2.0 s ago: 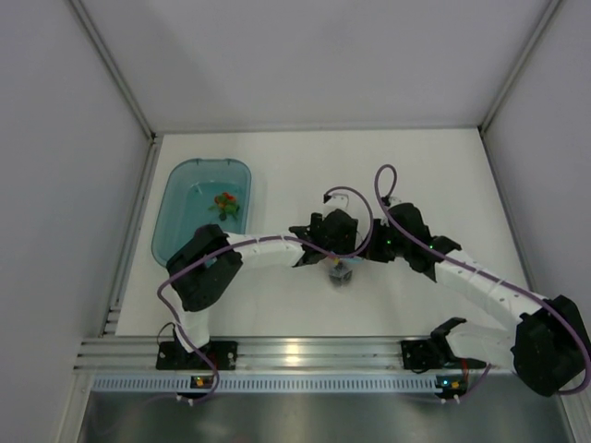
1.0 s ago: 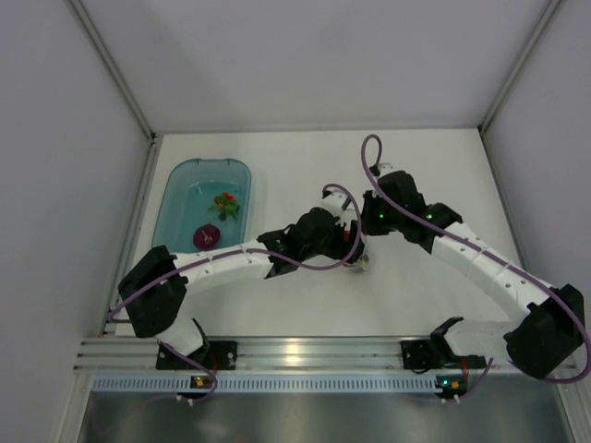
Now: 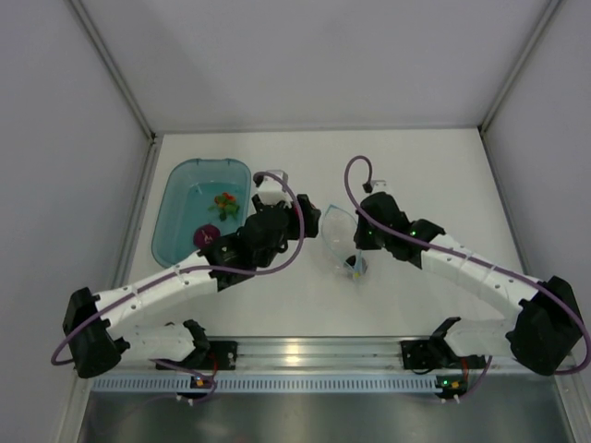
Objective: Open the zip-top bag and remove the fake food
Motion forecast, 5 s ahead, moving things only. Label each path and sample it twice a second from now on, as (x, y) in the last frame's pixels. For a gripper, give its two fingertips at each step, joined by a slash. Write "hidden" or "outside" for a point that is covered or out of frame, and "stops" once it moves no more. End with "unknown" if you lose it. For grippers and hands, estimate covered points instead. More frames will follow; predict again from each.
clear zip-top bag with blue seal: (344, 243) (345, 242) (341, 244) (335, 245) (320, 241) (312, 241) (314, 241) (328, 251) (334, 258) (338, 262) (342, 260)
red fake tomato: (307, 214) (237, 210) (211, 208) (193, 224) hidden (183, 235) stops
dark round fake plum: (356, 265) (357, 266) (355, 267) (350, 267) (327, 264) (311, 262) (314, 264) (335, 267) (345, 267) hidden hidden
robot's left gripper: (287, 210)/(316, 210) (199, 202)/(224, 188) (192, 210)/(214, 196) (199, 202)/(226, 186) (271, 195)/(292, 191) (317, 212)/(317, 212) (315, 235)/(315, 235) (322, 253)/(326, 254) (328, 266)/(345, 271) (335, 269)/(354, 271) (337, 267)/(359, 268)
robot's right gripper: (355, 238)/(355, 238) (356, 237)/(356, 237) (350, 238)/(350, 238) (345, 239)/(345, 239) (331, 235)/(331, 235) (314, 231)/(314, 231) (320, 231)/(320, 231) (335, 238)/(335, 238) (345, 244)/(346, 244) (353, 251)/(354, 251) (358, 254)/(358, 254)

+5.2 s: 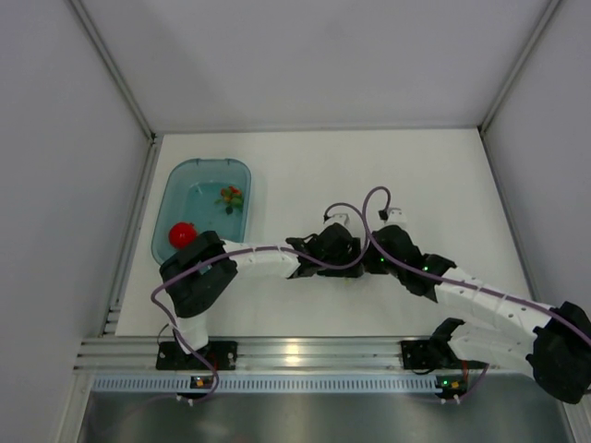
clear zip-top bag with blue seal: (344, 258) (340, 255) (326, 254) (322, 256) (330, 256) (333, 253) (331, 251) (332, 253) (334, 253) (322, 248) (316, 242)
robot's left gripper: (337, 269)/(361, 270) (335, 261)/(359, 263) (311, 260)/(335, 266) (297, 262)/(322, 272) (314, 259)/(329, 266) (327, 251)/(345, 257) (327, 254)/(345, 262) (321, 261)/(338, 269) (331, 258)/(348, 267) (319, 245)/(338, 250) (318, 229)/(339, 229)
robot's right gripper: (361, 258)/(361, 258) (358, 257)/(358, 257) (338, 262)/(338, 262) (327, 273)/(327, 273) (334, 281)/(334, 281) (345, 271)/(345, 271) (351, 245)/(351, 245) (345, 248)/(345, 248) (358, 227)/(358, 227) (344, 237)/(344, 237) (342, 233)/(342, 233)

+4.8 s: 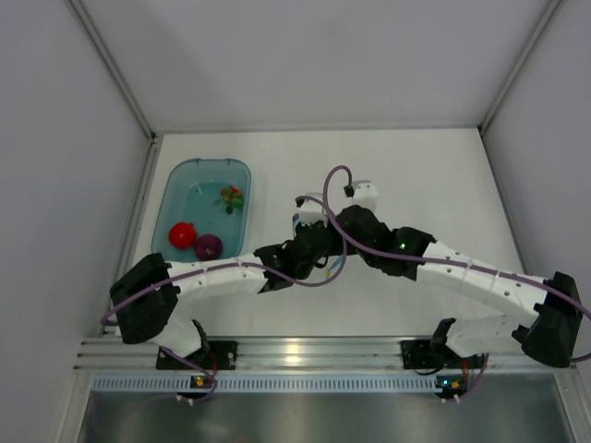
clear zip-top bag with blue seal: (319, 244) (310, 239) (314, 241) (328, 244) (343, 257) (344, 261) (334, 253) (329, 263) (334, 249) (353, 241) (367, 231)
dark round fake plum: hidden hidden hidden (336, 242) (350, 263) (346, 268) (324, 240) (323, 233) (268, 206) hidden (211, 218)
robot's left gripper: (320, 231)/(340, 232) (313, 230)/(333, 225) (314, 236)/(330, 230) (326, 244)/(343, 244) (341, 261)/(352, 274) (338, 266)/(346, 283) (312, 240)/(329, 249) (319, 238)/(335, 241) (266, 216)/(284, 212) (203, 204)/(222, 193) (195, 221)/(219, 205)
robot's right gripper: (342, 235)/(342, 235) (341, 242)/(341, 242) (336, 236)/(336, 236) (347, 231)/(347, 231) (337, 227)/(337, 227) (332, 233)/(332, 233) (349, 232)/(350, 232) (344, 243)/(344, 243) (357, 235)/(357, 235) (377, 226)/(377, 226) (391, 218)/(391, 218)

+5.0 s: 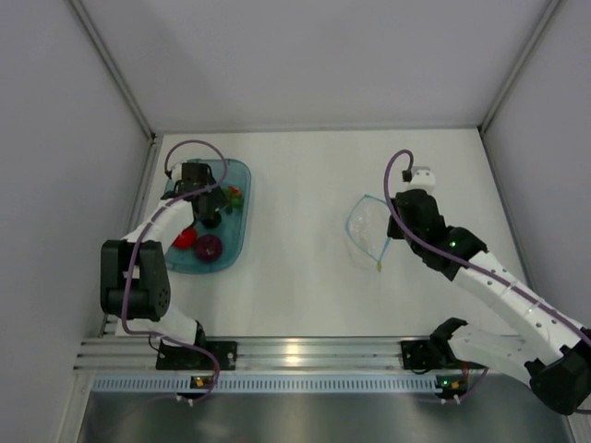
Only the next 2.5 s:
clear zip-top bag with blue seal: (368, 231) (379, 174) (379, 167) (380, 174) stops
robot's left gripper: (195, 221)/(220, 205) (191, 208)/(219, 192) (171, 233)/(204, 220) (170, 237)/(202, 224) (166, 238)/(199, 224) (165, 240)/(197, 226)
robot's right gripper: (392, 217)/(392, 217) (410, 154)/(411, 154) (392, 146)/(396, 145) (359, 147)/(395, 140) (405, 195)/(446, 194) (410, 216)/(449, 216)

